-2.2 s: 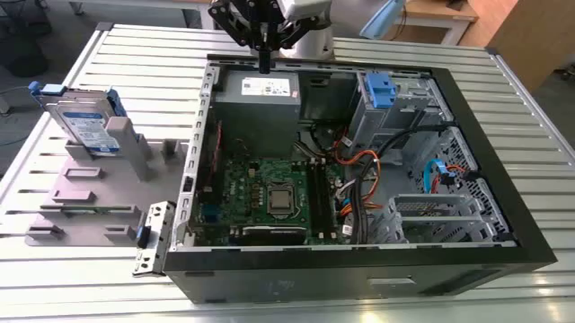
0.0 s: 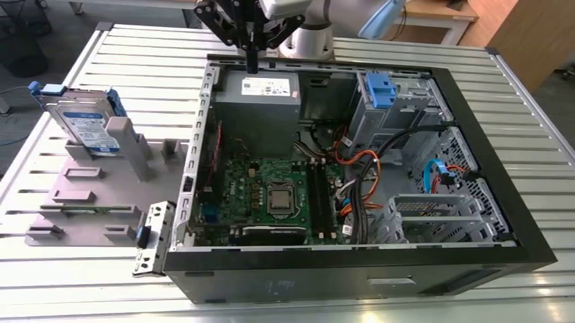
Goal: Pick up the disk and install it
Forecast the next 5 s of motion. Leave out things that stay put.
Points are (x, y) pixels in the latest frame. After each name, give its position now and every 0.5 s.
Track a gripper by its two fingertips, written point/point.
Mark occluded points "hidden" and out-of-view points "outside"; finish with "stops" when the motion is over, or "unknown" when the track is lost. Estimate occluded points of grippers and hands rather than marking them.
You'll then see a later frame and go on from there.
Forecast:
black robot gripper: (250, 73)/(255, 73) (241, 73)/(247, 73) (233, 73)/(238, 73) (224, 73)/(230, 73) (222, 73)/(228, 73) (221, 73)/(227, 73) (220, 73)/(225, 73) (217, 73)/(222, 73) (212, 73)/(217, 73) (207, 73)/(212, 73) (203, 73)/(209, 73)

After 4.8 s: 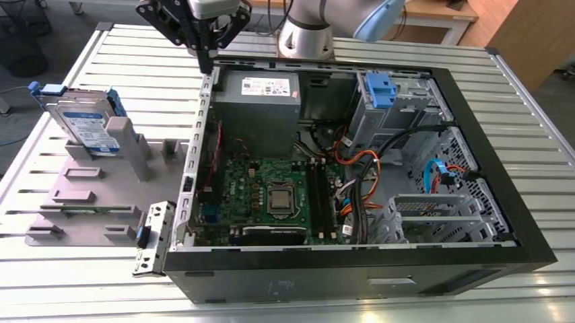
black robot gripper: (204, 73)/(209, 73) (202, 73)/(208, 73) (201, 73)/(206, 73) (198, 73)/(204, 73) (192, 73)/(197, 73) (183, 73)/(189, 73) (174, 73)/(180, 73) (167, 74)/(173, 74) (157, 75)/(164, 75) (147, 76)/(153, 76) (136, 77)/(142, 77)

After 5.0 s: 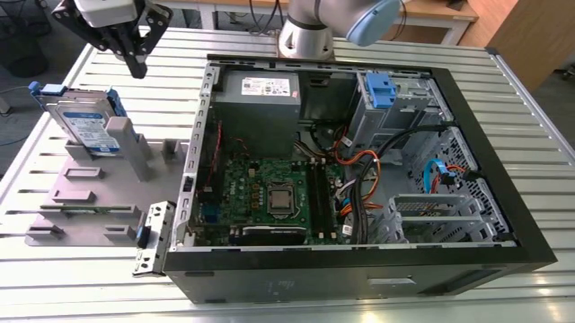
black robot gripper: (136, 77)/(142, 77) (127, 79)/(133, 79) (118, 80)/(124, 80) (109, 82)/(116, 82) (101, 83)/(107, 83) (92, 84)/(99, 84) (85, 85)/(92, 85) (80, 87)/(86, 87) (76, 89)/(81, 89) (72, 91)/(78, 90) (69, 93)/(74, 92)

